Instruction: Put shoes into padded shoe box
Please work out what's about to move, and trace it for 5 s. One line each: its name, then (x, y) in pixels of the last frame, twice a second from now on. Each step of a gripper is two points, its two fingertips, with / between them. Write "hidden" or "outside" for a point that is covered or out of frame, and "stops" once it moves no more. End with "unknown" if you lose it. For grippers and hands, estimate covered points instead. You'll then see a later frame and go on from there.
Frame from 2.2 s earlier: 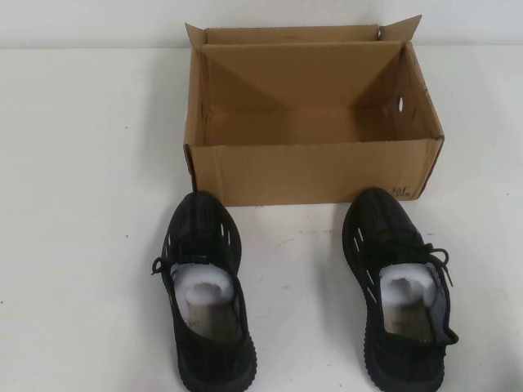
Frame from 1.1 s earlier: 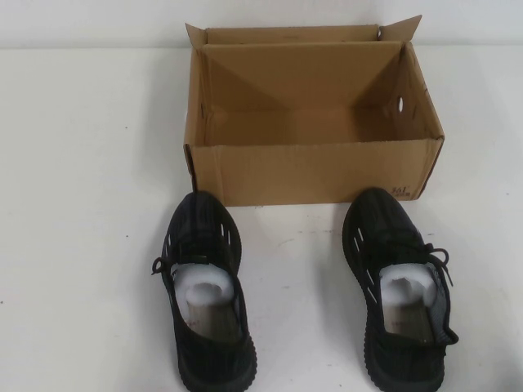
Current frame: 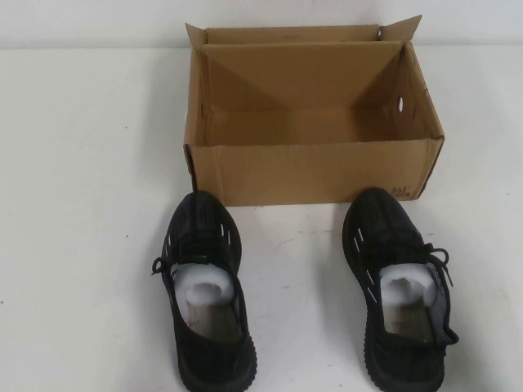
black knit shoe: (398, 289) (398, 289) (398, 289) (398, 289) (398, 289) (398, 289) (398, 292) (389, 281) (369, 239) (351, 181) (335, 114)
robot's right gripper: outside outside (493, 232)/(494, 232) (441, 255)/(436, 215) (405, 252)/(400, 219) (403, 245)/(400, 225) (412, 237)/(412, 236) (422, 215)/(423, 215) (415, 195)/(415, 195) (402, 39)/(402, 39) outside

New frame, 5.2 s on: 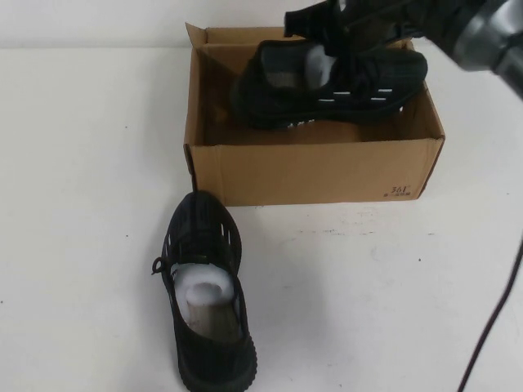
black knit shoe: (328, 87) (294, 92) (292, 102) (309, 100) (312, 104) (306, 107) stops
robot's right gripper: outside (319, 7)/(319, 7) outside (331, 2)/(332, 2) (327, 3)/(327, 3) (322, 8)/(323, 8) (317, 17)/(317, 17) (315, 15)/(320, 15) outside outside (443, 41)/(443, 41)

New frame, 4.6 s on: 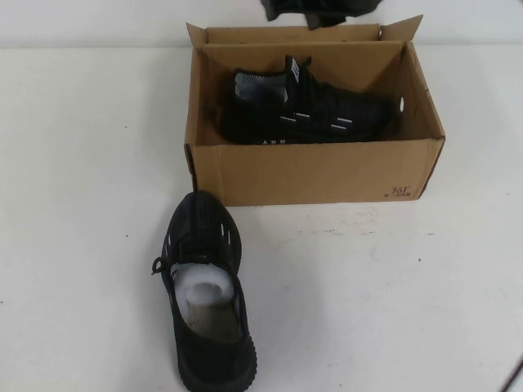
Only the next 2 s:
robot's right gripper: outside (472, 60)/(472, 60) (514, 119)/(514, 119) outside outside

